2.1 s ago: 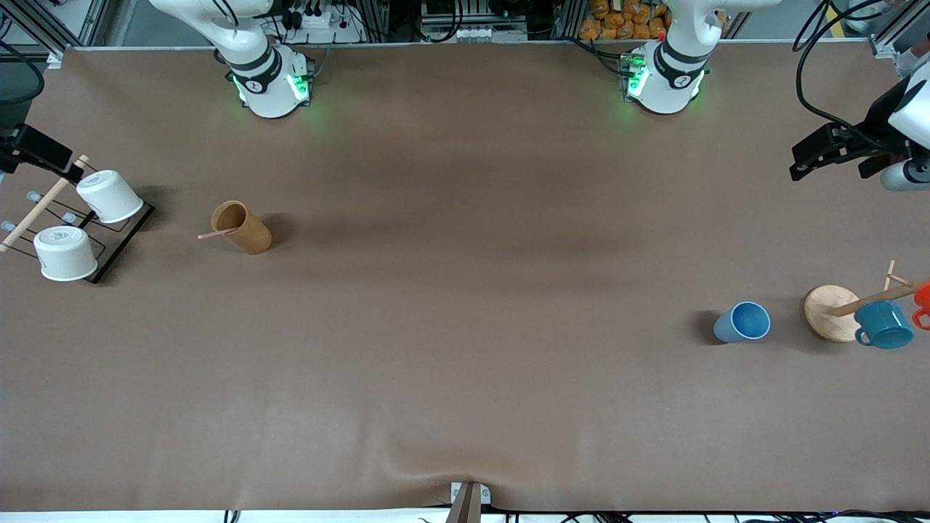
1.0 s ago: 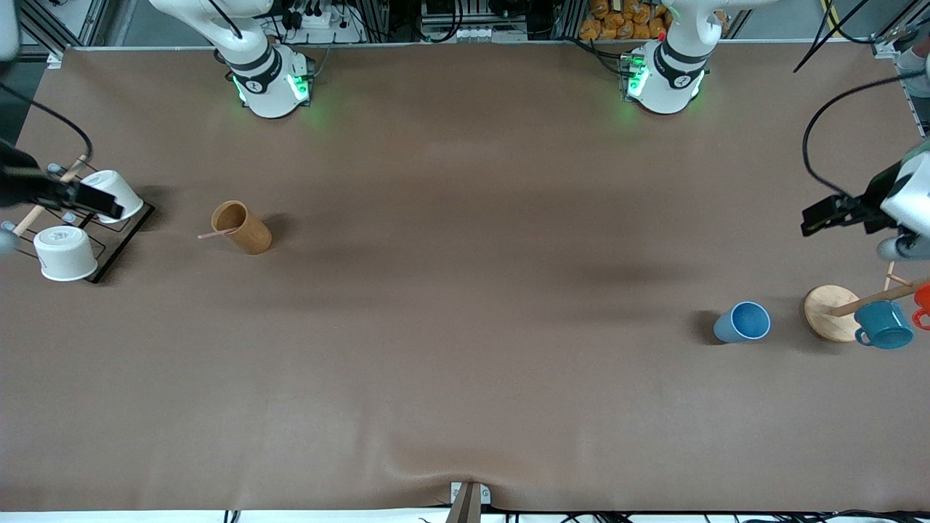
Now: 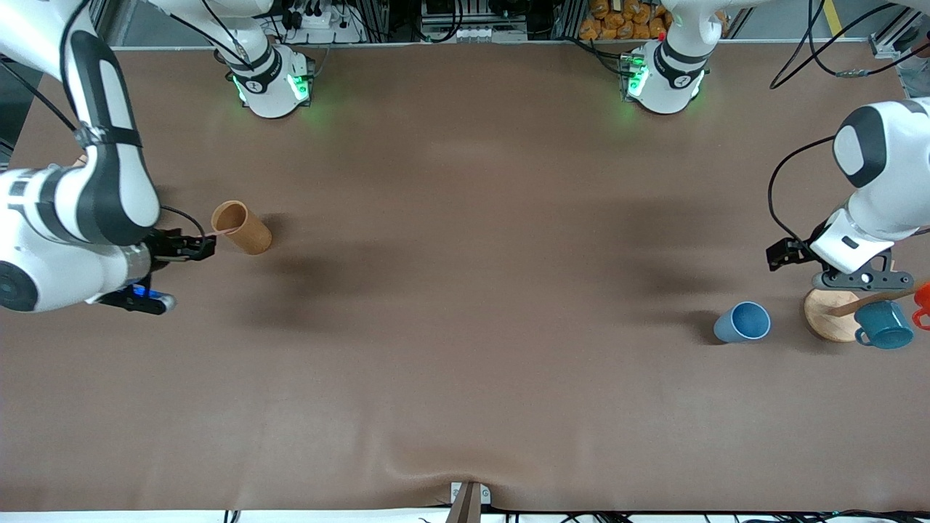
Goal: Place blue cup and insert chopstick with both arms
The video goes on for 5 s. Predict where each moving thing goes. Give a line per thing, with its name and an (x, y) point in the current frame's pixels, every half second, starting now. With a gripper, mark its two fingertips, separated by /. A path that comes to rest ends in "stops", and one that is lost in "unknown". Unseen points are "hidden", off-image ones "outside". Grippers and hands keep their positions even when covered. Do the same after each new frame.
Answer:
blue cup: (743, 323) (743, 323) (743, 323) (743, 323) (743, 323) (743, 323) (737, 320) (728, 317) (716, 313) (695, 309) (626, 290)
pink chopstick: (227, 231) (227, 231) (228, 230) (200, 210) (195, 209) (199, 215) (204, 218) (209, 217) (214, 216) stops
robot's left gripper: (774, 268)/(823, 269) (763, 295)/(810, 296) (762, 315)/(808, 315) (754, 324)/(799, 323) (754, 324)/(793, 323) (755, 324)/(784, 324) (760, 327)/(763, 327) (745, 315)/(747, 315) (741, 316)/(743, 316) (727, 313)/(729, 313) (666, 297)/(668, 297)
robot's right gripper: (178, 233)/(212, 239) (194, 237)/(217, 242) (201, 237)/(205, 238) (172, 214)/(176, 215) (143, 204)/(148, 205) (156, 213)/(161, 214) (167, 214)/(171, 215) (171, 214)/(175, 214) stops

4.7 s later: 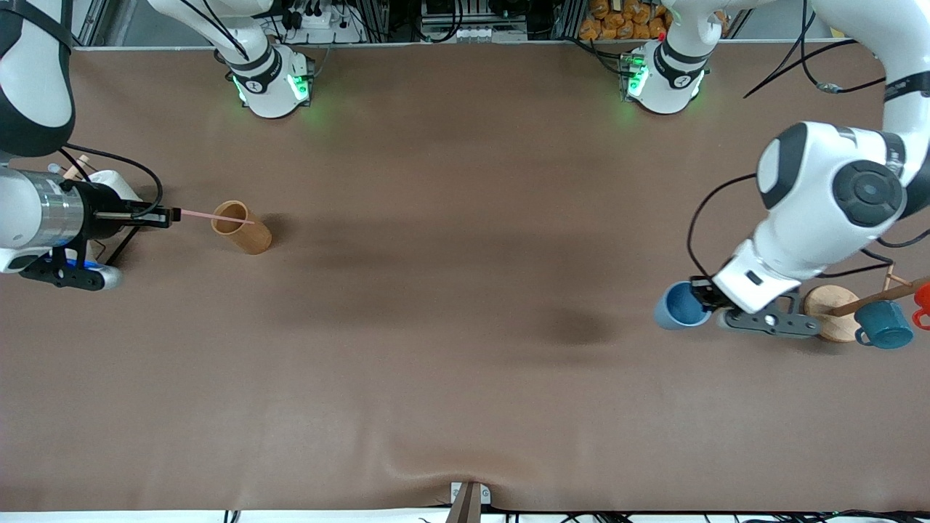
blue cup: (682, 305) (591, 280) (511, 261) (469, 254) (462, 249) stops
pink chopstick: (214, 216) (219, 215) (222, 215) (241, 211) (292, 208) (376, 217) (436, 227) (451, 238) (446, 250) stops
robot's left gripper: (707, 308)/(709, 308) (624, 286)/(626, 286) (512, 252)/(514, 252) (485, 248)/(486, 248) (472, 249)/(484, 247) (487, 261)/(528, 251) (566, 261)/(616, 247) (663, 246)/(719, 233) (740, 233)/(799, 226) (790, 202)/(851, 194) (794, 179)/(852, 174)
robot's right gripper: (174, 213)/(179, 214) (180, 213)/(185, 213) (182, 212)/(186, 213) (199, 209)/(203, 210) (256, 206)/(260, 208) (342, 208)/(345, 210) (412, 207)/(415, 210) (430, 213)/(434, 215) (421, 210)/(440, 229) (331, 191)/(361, 232) (206, 198)/(248, 222)

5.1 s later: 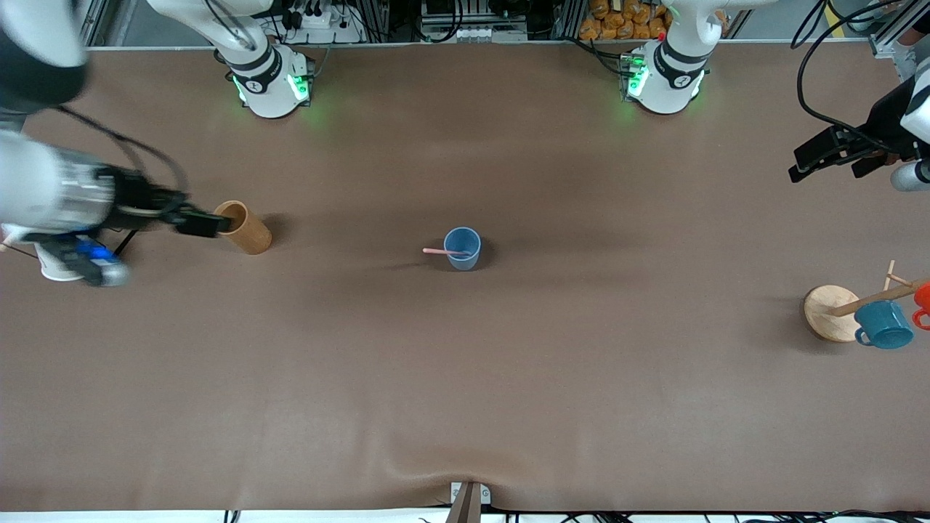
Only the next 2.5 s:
robot's right gripper: (186, 201)/(229, 224) (63, 230)/(116, 234) (87, 203)/(141, 205) (69, 201)/(125, 204) (60, 204)/(117, 207) (56, 205)/(113, 208)

